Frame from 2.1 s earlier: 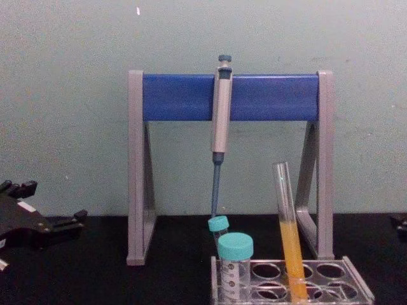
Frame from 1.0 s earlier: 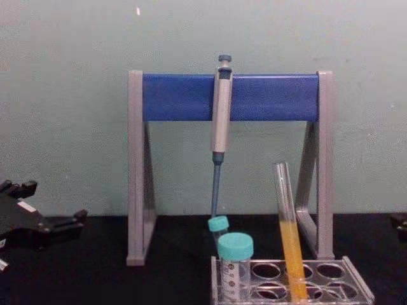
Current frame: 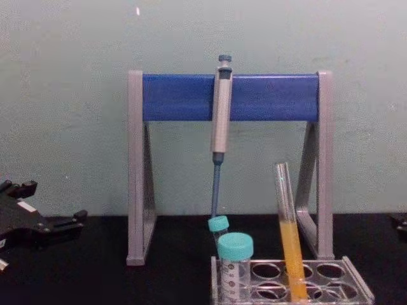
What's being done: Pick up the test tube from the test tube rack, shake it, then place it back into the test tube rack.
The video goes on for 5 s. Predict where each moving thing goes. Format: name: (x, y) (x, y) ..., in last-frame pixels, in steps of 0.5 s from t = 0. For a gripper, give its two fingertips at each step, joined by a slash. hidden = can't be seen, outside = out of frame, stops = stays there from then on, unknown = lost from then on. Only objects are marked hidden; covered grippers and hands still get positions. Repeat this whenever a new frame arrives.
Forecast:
robot's right gripper: (397, 219)/outside (397, 219)/outside (402, 228)/outside (382, 241)/outside (336, 243)/(372, 217) (296, 234)/(332, 210) (278, 238)/(314, 215) (268, 241)/(305, 219) (268, 241)/(305, 219) (275, 236)/(297, 223) (284, 231)/(293, 226)

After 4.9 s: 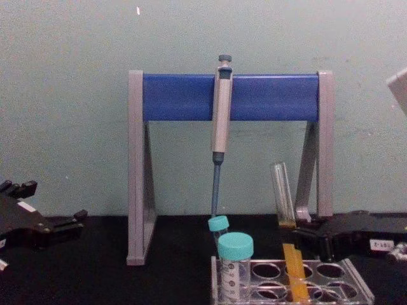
glass test tube with orange liquid: (290, 239) (290, 239) (300, 211) (309, 184) (316, 159) (325, 157) (352, 170) (320, 176) (303, 156) (314, 150) (341, 157)
robot's right gripper: (284, 231)/(293, 226) (284, 232)/(293, 227) (291, 221)/(300, 216) (307, 196)/(315, 191) (313, 151)/(322, 147) (312, 148)/(321, 144) (348, 162)/(358, 157) (322, 175)/(331, 169) (292, 149)/(302, 145) (311, 144)/(321, 140) (336, 149)/(346, 145)

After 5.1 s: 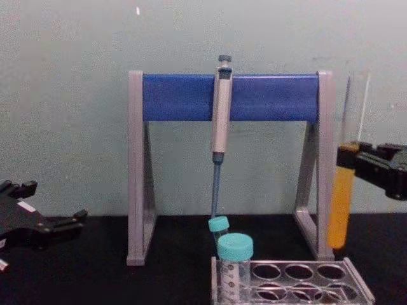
glass test tube with orange liquid: (347, 159) (317, 181) (293, 157) (302, 151) (318, 149) (348, 170) (305, 178) (291, 158) (304, 156) (305, 158) (310, 163)
robot's right gripper: (342, 154)/(352, 149) (315, 176)/(324, 170) (278, 152)/(288, 147) (301, 143)/(311, 139) (314, 144)/(324, 140) (345, 164)/(355, 159) (303, 174)/(313, 168) (287, 152)/(298, 149) (300, 151)/(310, 147) stops

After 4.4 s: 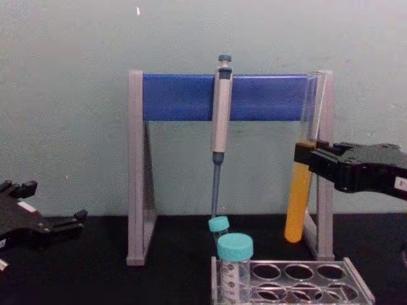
glass test tube with orange liquid: (305, 157) (309, 162) (313, 167) (314, 178) (311, 188) (308, 203) (307, 220) (304, 234) (301, 237) (297, 238) (295, 239)
robot's right gripper: (301, 151)/(311, 148) (301, 151)/(312, 148) (308, 157)/(318, 153) (311, 171)/(321, 167) (307, 182)/(317, 177) (304, 194)/(314, 189) (302, 213)/(312, 208) (299, 227)/(309, 223) (297, 232)/(307, 228) (296, 233)/(308, 227) (285, 237)/(316, 222)

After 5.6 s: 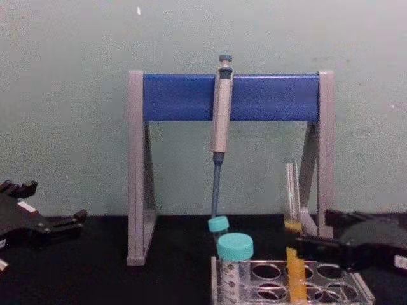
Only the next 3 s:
robot's right gripper: (285, 237)/(326, 217) (362, 210)/outside (390, 262)/outside (380, 280)/outside stops

